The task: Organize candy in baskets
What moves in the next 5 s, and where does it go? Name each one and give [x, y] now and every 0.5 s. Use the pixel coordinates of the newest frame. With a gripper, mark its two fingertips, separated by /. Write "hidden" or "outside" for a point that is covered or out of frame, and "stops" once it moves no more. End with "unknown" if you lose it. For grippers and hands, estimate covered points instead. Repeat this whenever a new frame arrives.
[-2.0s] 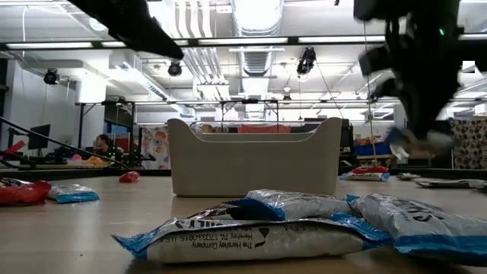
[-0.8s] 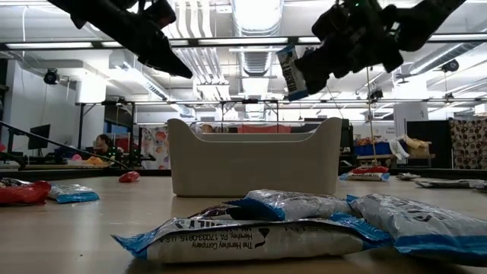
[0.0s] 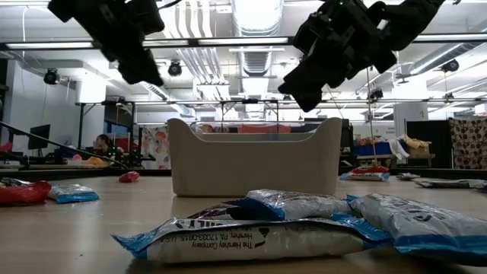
dark brown candy bar: [12, 185] [12, 185] [12, 185] [12, 185] [14, 185] [85, 113] [156, 40] [203, 32] [220, 51] [226, 56] [226, 57]
robot's left gripper: [159, 82]/[157, 77] [91, 87]/[89, 77] outside [9, 179]/outside [1, 199]/outside [37, 121]/[35, 120] outside [213, 38]/[213, 37] [230, 55]/[230, 55] stops
robot's right gripper: [283, 83]/[278, 90] [293, 80]/[285, 93] [287, 74]/[279, 85] [291, 68]/[282, 79] [291, 67]/[282, 78] [291, 68]/[282, 77] [258, 36]/[253, 41] [241, 11]/[239, 14] [225, 21]/[223, 25] [220, 36]/[220, 38] [222, 39]/[222, 40]

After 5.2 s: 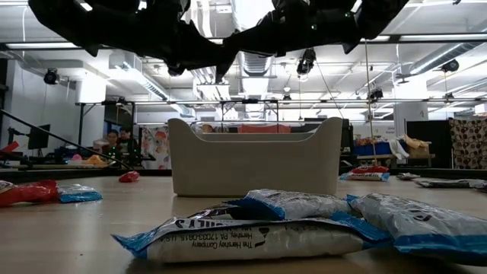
dark brown candy bar: [227, 57] [250, 89] [267, 112] hidden hidden hidden hidden hidden hidden hidden hidden
red candy packet: [129, 177] [129, 177] [129, 177] [129, 177] [129, 177] [129, 177] [129, 177] [146, 147] [174, 95] [211, 59] [221, 56]
robot's left gripper: [231, 59]/[231, 57] [204, 71]/[206, 70] [180, 99]/[182, 99] [166, 117]/[170, 117] [136, 138]/[142, 137] [126, 157]/[138, 157] [123, 176]/[138, 180] [133, 170]/[134, 170] [178, 95]/[178, 95] [215, 60]/[215, 59] [225, 55]/[225, 54]
robot's right gripper: [225, 42]/[224, 43] [247, 80]/[247, 81] [265, 109]/[266, 109] [254, 124]/[257, 125] [260, 114]/[264, 117] [256, 93]/[259, 97] [255, 91]/[258, 96] [256, 92]/[258, 97] [242, 77]/[243, 82] [231, 37]/[231, 42] [231, 39]/[231, 45]

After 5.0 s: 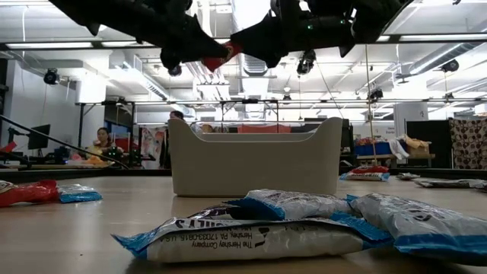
red candy packet: [221, 56] [225, 63] [236, 80] [281, 125] hidden hidden hidden hidden hidden hidden hidden
white and blue candy bar: [76, 193] [76, 193] [76, 193] [76, 193] [76, 193] [76, 193] [78, 193] [83, 192] [99, 159] [114, 127] [172, 61]
robot's left gripper: [225, 55]/[225, 54] [225, 53]/[226, 52] [215, 71]/[218, 65] [183, 108]/[185, 106] [155, 127]/[153, 121] [121, 129]/[112, 120] [82, 159]/[57, 155] [75, 198]/[45, 206] [68, 199]/[62, 202] [114, 130]/[112, 130] [169, 56]/[170, 56]
robot's right gripper: [231, 39]/[231, 45] [231, 38]/[231, 38] [245, 76]/[245, 76] [276, 115]/[276, 115] [273, 112]/[275, 113] [273, 111]/[275, 113] [272, 110]/[275, 113] [272, 109]/[274, 113] [272, 110]/[274, 113] [269, 107]/[271, 110] [215, 42]/[216, 50]

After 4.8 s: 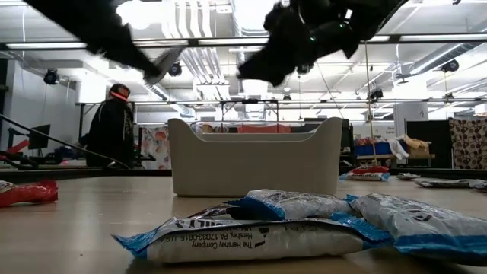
white and blue candy bar: [164, 63] [183, 57] [197, 56] [211, 64] [240, 91] [255, 121] hidden hidden hidden hidden hidden
robot's left gripper: [158, 70]/[158, 70] [176, 63]/[178, 64] [193, 60]/[196, 60] [200, 60]/[203, 60] [204, 70]/[204, 69] [142, 44]/[140, 39] [58, 61]/[52, 53] outside outside outside outside
robot's right gripper: [237, 68]/[236, 75] [205, 32]/[207, 41] [197, 37]/[199, 45] [202, 47]/[203, 48] [239, 80]/[239, 81] [243, 92]/[244, 95] [251, 79]/[254, 91] [267, 38]/[267, 60] [325, 1]/[322, 35] [377, 74]/[375, 90] [416, 93]/[414, 104]

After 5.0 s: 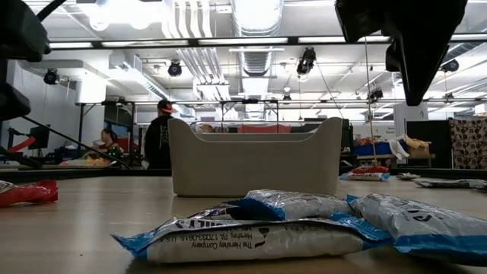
red candy packet: [24, 193] [24, 193] [21, 192] [19, 192] [42, 73] hidden [176, 23] [194, 35] [199, 49] [207, 52] [213, 49]
robot's left gripper: outside outside outside outside [4, 103]/[2, 102] outside [175, 29]/[175, 29] [199, 45]/[199, 45] [199, 57]/[200, 58] [214, 52]/[215, 52] [214, 53]/[215, 53]
robot's right gripper: [416, 93]/[414, 104] [404, 96]/[402, 105] [393, 97]/[392, 105] [373, 92]/[371, 101] [329, 74]/[325, 82] [235, 33]/[235, 37] [223, 17]/[224, 27] [205, 16]/[208, 29] [208, 17]/[211, 31] [205, 29]/[209, 43] [205, 32]/[205, 33]

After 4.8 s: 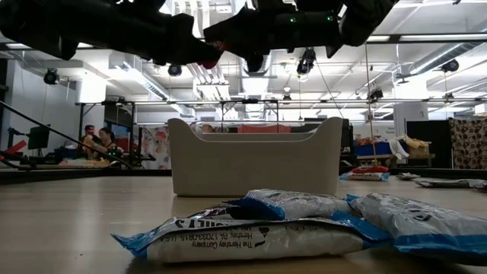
red candy packet: [212, 50] [226, 65] [275, 129] hidden hidden hidden hidden hidden hidden hidden hidden
white and blue candy bar: [365, 177] [365, 177] [365, 177] [365, 177] [365, 177] [365, 177] [365, 177] [364, 177] [359, 163] [352, 141] [374, 165]
robot's left gripper: [216, 53]/[216, 53] [209, 51]/[215, 50] [202, 63]/[213, 61] [207, 74]/[213, 69] [179, 75]/[184, 70] [176, 82]/[180, 78] [175, 85]/[178, 82] [175, 84]/[179, 81] [176, 83]/[180, 79] [177, 89]/[182, 85] [182, 98]/[187, 95]
robot's right gripper: [205, 35]/[206, 39] [211, 45]/[211, 47] [266, 129]/[267, 130] [272, 126]/[276, 128] [324, 124]/[329, 127] [374, 149]/[380, 148] [373, 166]/[381, 163] [370, 181]/[378, 178] [374, 180]/[374, 180] [361, 143]/[361, 143] [355, 111]/[355, 111]

